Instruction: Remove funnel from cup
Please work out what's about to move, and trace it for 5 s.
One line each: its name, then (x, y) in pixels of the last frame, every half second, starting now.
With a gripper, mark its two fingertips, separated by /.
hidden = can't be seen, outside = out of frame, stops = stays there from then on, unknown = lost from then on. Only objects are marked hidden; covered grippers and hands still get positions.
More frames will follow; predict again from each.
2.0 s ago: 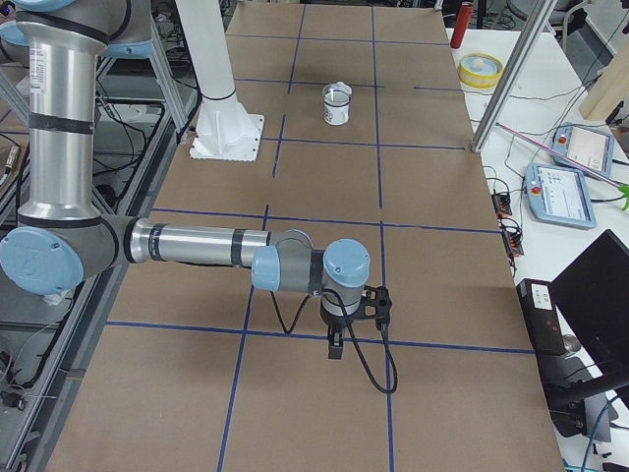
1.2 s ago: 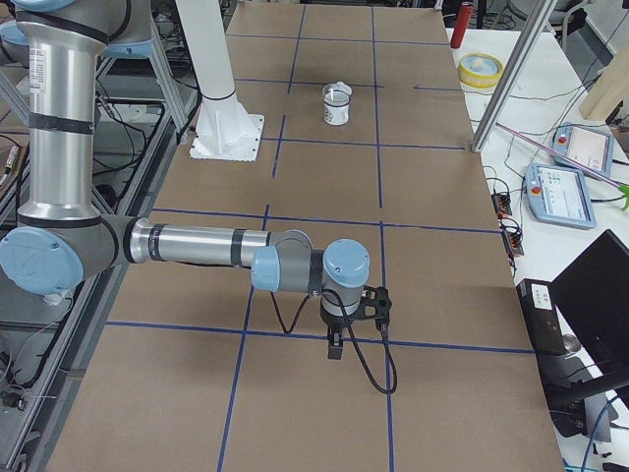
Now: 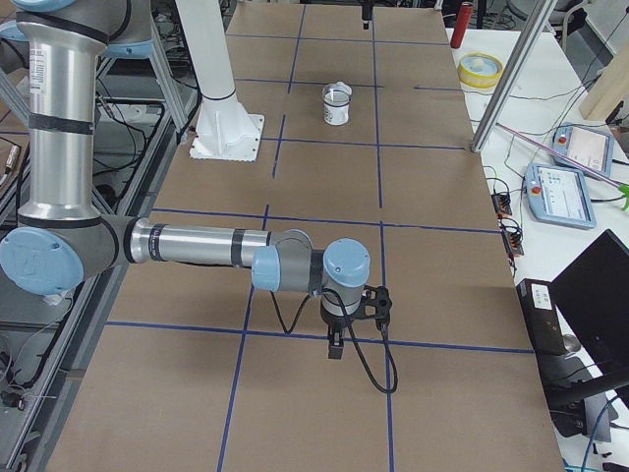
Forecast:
clear glass funnel: (337, 94) (337, 94) (337, 94) (337, 94) (338, 94) (339, 94) (344, 82) (349, 71) (362, 63) (384, 58) (404, 55)
robot's left gripper: (366, 25)/(363, 33) (361, 46)/(358, 56) (344, 73)/(342, 84) (341, 84)/(339, 94) (340, 90)/(339, 93) (340, 92)/(339, 92) (339, 90)/(339, 91) (341, 77)/(341, 78) (356, 52)/(356, 53) (380, 49)/(380, 50) (405, 51)/(405, 52)

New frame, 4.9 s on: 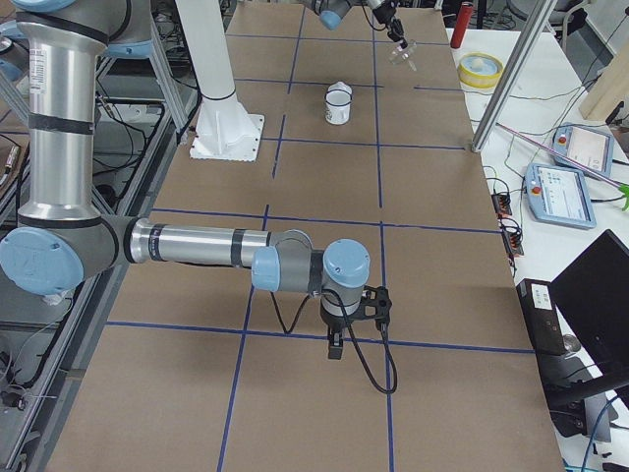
clear glass funnel: (404, 54) (405, 66) (403, 75) (399, 84) (395, 92) (396, 93) (396, 93) (396, 92) stops
robot's left gripper: (403, 51)/(403, 52) (407, 58)/(407, 58) (396, 74)/(396, 75) (392, 83)/(391, 83) (393, 84)/(393, 85) (394, 82)/(394, 85) (395, 74)/(391, 89) (397, 70)/(391, 85) (394, 59)/(386, 72) (380, 60)/(373, 70) (362, 64)/(360, 74)

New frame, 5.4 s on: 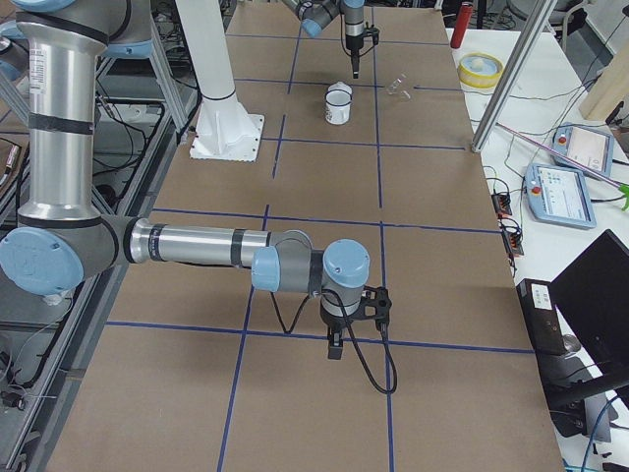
white lid with knob: (340, 89) (340, 89) (340, 90) (340, 91) (340, 91) (340, 87) (340, 84) (344, 75) (347, 68) (344, 79) (342, 89)
robot's left gripper: (353, 71)/(353, 81) (339, 85)/(340, 95) (338, 89)/(338, 96) (339, 89)/(339, 95) (339, 89)/(339, 95) (339, 89)/(339, 94) (338, 82)/(338, 86) (346, 61)/(346, 66) (346, 64)/(347, 69) (341, 78)/(342, 83) (342, 85)/(342, 89)

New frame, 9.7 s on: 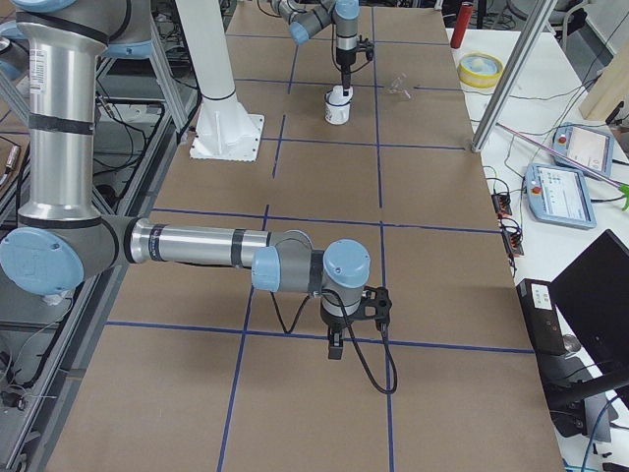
robot's left gripper: (342, 87)/(343, 99) (343, 89)/(344, 100) (344, 91)/(345, 102) (344, 94)/(344, 105) (344, 94)/(345, 105) (344, 90)/(345, 101) (341, 82)/(342, 94) (337, 84)/(337, 96) (332, 87)/(332, 99) (329, 89)/(329, 101) (328, 91)/(327, 102)

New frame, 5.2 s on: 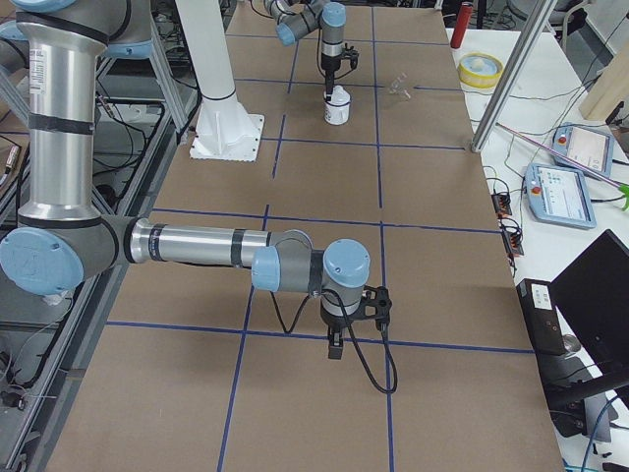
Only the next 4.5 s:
robot's left gripper: (327, 92)/(326, 104) (326, 92)/(326, 104) (326, 91)/(325, 102) (325, 90)/(324, 100) (327, 95)/(326, 105) (329, 98)/(328, 109) (329, 99)/(328, 109) (330, 87)/(329, 95) (352, 61)/(349, 69) (368, 31)/(363, 40)

